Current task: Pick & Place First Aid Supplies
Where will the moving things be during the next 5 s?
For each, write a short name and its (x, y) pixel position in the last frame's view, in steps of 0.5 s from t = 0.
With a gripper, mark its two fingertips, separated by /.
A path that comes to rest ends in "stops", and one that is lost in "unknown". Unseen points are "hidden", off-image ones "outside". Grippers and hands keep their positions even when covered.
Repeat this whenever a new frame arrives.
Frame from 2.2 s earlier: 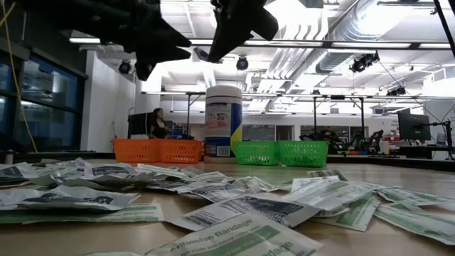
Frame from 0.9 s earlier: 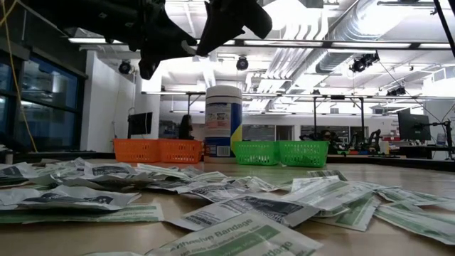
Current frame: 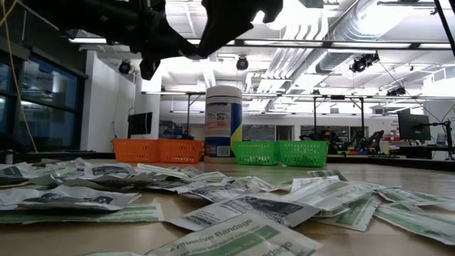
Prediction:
small white wipe packet: (190, 54) (197, 74) (177, 104) (184, 121) (186, 136) hidden hidden hidden hidden hidden hidden
robot's left gripper: (197, 38)/(197, 38) (195, 60)/(195, 60) (177, 92)/(177, 92) (188, 109)/(188, 109) (186, 123)/(187, 122) (188, 112)/(191, 106) (190, 60)/(191, 53) (162, 13)/(158, 5) (136, 2)/outside (131, 13)/(124, 0) (131, 13)/(124, 1)
robot's right gripper: (205, 56)/(203, 55) (244, 77)/(246, 78) (242, 65)/(250, 68) (244, 56)/(252, 59) (244, 54)/(252, 56) (270, 52)/(275, 54) (311, 80)/(313, 86) (352, 124)/(341, 133) (347, 160)/(335, 166) (344, 176)/(332, 182) (344, 177)/(335, 181)

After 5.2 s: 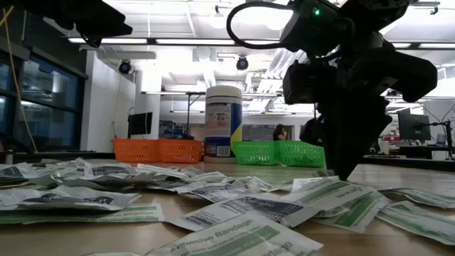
green and white bandage packet: (346, 183) (346, 169) (327, 113) (315, 116) hidden hidden hidden hidden hidden hidden hidden
robot's left gripper: (130, 14)/(124, 2) (130, 14)/(124, 2) (130, 14)/(124, 1) (130, 14)/(124, 1) (130, 14)/(124, 0) (130, 14)/(124, 1) (130, 15)/(124, 1) (130, 18)/(125, 6) (127, 25)/(119, 14) (122, 21)/(111, 8) (118, 17)/(105, 3)
robot's right gripper: (339, 178)/(334, 180) (337, 154)/(337, 154) (332, 92)/(332, 92) (321, 102)/(321, 102) (314, 136)/(314, 136) (306, 139)/(308, 140) (309, 117)/(314, 121) (330, 82)/(326, 92) (382, 37)/(361, 63) outside/(444, 150) outside/(427, 198)

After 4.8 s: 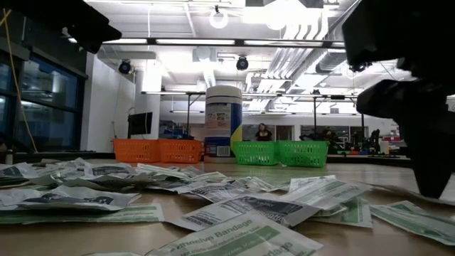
green and white bandage packet: (414, 195) (414, 193) (412, 193) (405, 191) (392, 182) (357, 150) (321, 119) (309, 117) (309, 135) (304, 139) hidden
robot's left gripper: (119, 18)/(107, 5) (118, 18)/(104, 3) (115, 24)/(102, 11) (115, 24)/(102, 11) (116, 24)/(102, 11) (116, 24)/(102, 11) (119, 26)/(108, 13) (124, 30)/(116, 19) (126, 32)/(120, 22) stops
robot's right gripper: outside/(428, 195) outside/(435, 221) outside/(420, 223) (444, 234)/(442, 233) (411, 177)/(411, 177) (381, 123)/(381, 123) (329, 118)/(329, 118) (313, 117)/(313, 117) (309, 135)/(309, 135) (305, 137)/(305, 137) (304, 134)/(306, 136)

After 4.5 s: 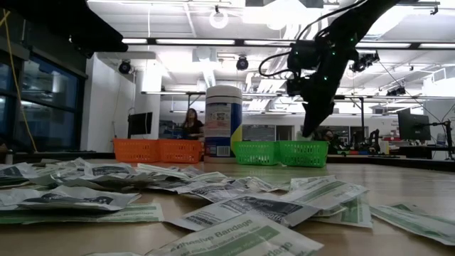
green and white bandage packet: (326, 196) (326, 196) (326, 196) (326, 196) (326, 196) (326, 196) (326, 196) (326, 196) (323, 196) (307, 200) (294, 178)
green and white bandage packet: (310, 191) (310, 191) (310, 191) (310, 191) (310, 191) (310, 191) (310, 191) (310, 191) (308, 191) (295, 195) (296, 197)
robot's left gripper: (126, 33)/(122, 23) (126, 33)/(122, 23) (126, 33)/(121, 23) (122, 31)/(114, 19) (119, 28)/(109, 15) (113, 23)/(99, 8) (110, 21)/(94, 5) stops
robot's right gripper: (305, 137)/(305, 137) (304, 134)/(306, 136) (303, 101)/(305, 105) (302, 65)/(304, 78) (329, 55)/(336, 77) (329, 110)/(346, 140) (330, 147)/(347, 171) (331, 161)/(348, 184) (332, 175)/(350, 200) (319, 186)/(331, 202) (327, 179)/(327, 179)

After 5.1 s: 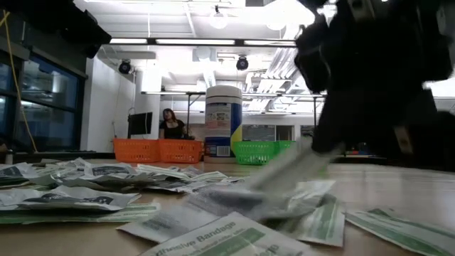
green and white bandage packet: (291, 171) (306, 97) (301, 84) (312, 94) (318, 111) (310, 130) (307, 143) hidden hidden hidden hidden
green and white bandage packet: (299, 198) (334, 191) stops
robot's left gripper: (108, 21)/(91, 5) (107, 20)/(90, 4) (107, 20)/(90, 4) (108, 21)/(91, 5) (113, 25)/(100, 10) (119, 28)/(108, 14) (124, 33)/(117, 20) (126, 36)/(124, 25) (126, 36)/(124, 25) (125, 34)/(120, 22) (115, 28)/(103, 13)
robot's right gripper: (316, 149)/(316, 149) (327, 76)/(327, 76) (323, 64)/(323, 64) (331, 83)/(331, 83) (323, 95)/(323, 95) (319, 120)/(319, 120) (315, 136)/(315, 136) (314, 141)/(315, 142) (314, 135)/(319, 139) (325, 100)/(329, 108) (343, 77)/(350, 88)

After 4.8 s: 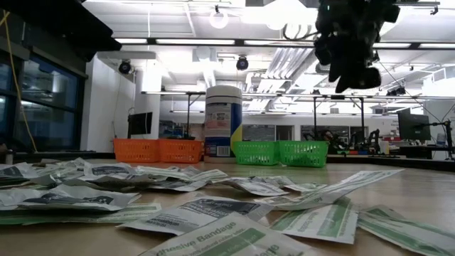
green and white bandage packet: (334, 191) (334, 191) (334, 191) (334, 191) (334, 191) (334, 191) (334, 191) (334, 191) (337, 177) (311, 112) (291, 73)
robot's left gripper: (119, 31)/(110, 17) (109, 23)/(94, 7) (102, 17)/outside (93, 11)/outside stops
robot's right gripper: (331, 83)/(337, 93) (350, 51)/(360, 66) (372, 85)/(391, 107) (368, 144)/(393, 170) (364, 145)/(389, 169) (369, 149)/(393, 172) (359, 175)/(385, 201) (341, 178)/(359, 195) (357, 188)/(358, 188) (326, 76)/(326, 76) (298, 56)/(298, 56)

